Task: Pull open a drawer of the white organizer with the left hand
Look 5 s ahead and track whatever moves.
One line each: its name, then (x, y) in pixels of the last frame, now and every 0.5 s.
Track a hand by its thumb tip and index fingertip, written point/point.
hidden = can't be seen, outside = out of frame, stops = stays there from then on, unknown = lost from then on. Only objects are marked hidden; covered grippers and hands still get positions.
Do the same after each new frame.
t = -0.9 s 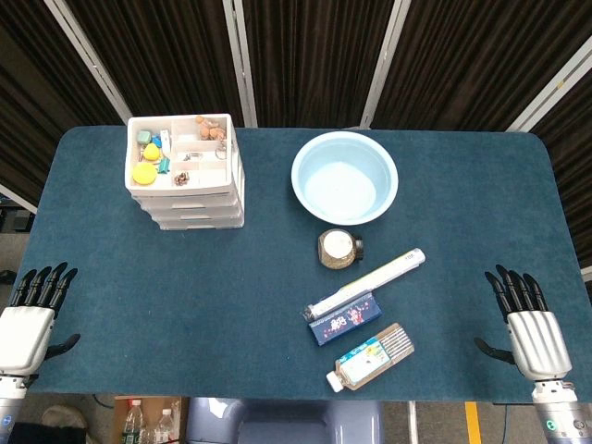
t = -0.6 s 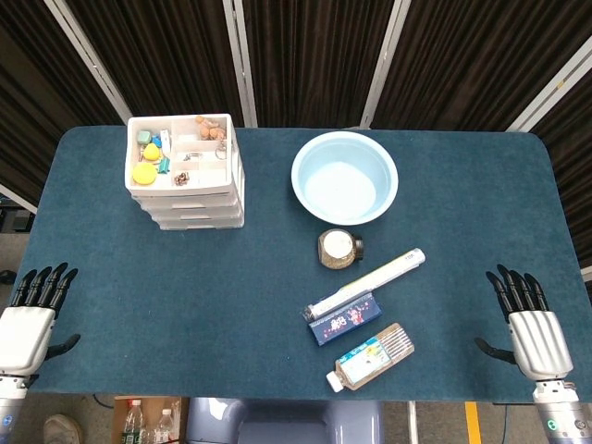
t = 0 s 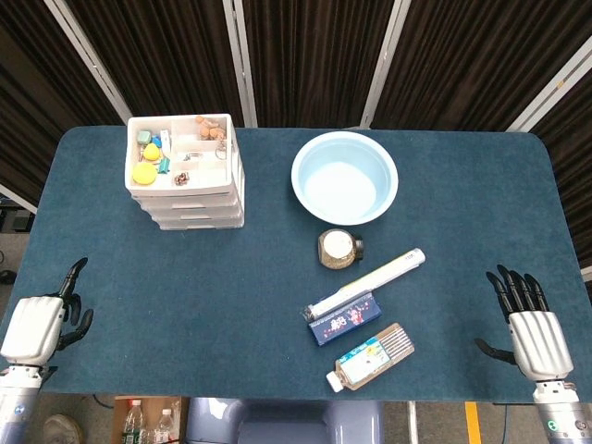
left robot hand: (92, 310)/(87, 258) (131, 272)/(136, 238) (179, 248)/(185, 220) (181, 236)/(185, 209) (188, 230)/(191, 204) (195, 228)/(204, 206) (191, 237)/(202, 218) (185, 236)/(200, 214) (176, 225)/(190, 200) (165, 220)/(177, 196) (158, 223)/(169, 206)

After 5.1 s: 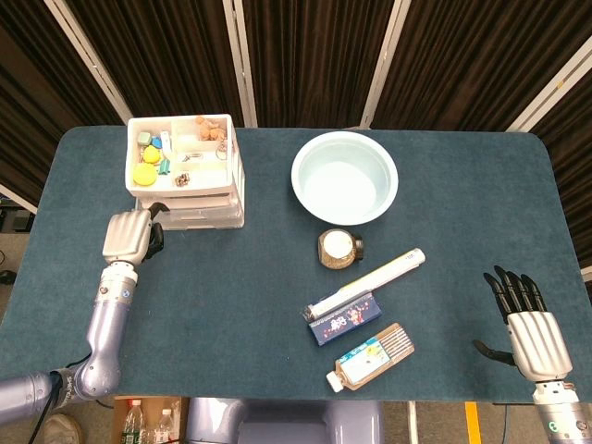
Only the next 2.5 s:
clear plastic drawer: (185, 186) (188, 196) (189, 212) (188, 221) stops
left robot hand: (158, 224)/(168, 210) (161, 227)/(171, 223) (159, 241)/(170, 236) (158, 249)/(170, 245) (159, 258)/(170, 240) (155, 285)/(154, 216)

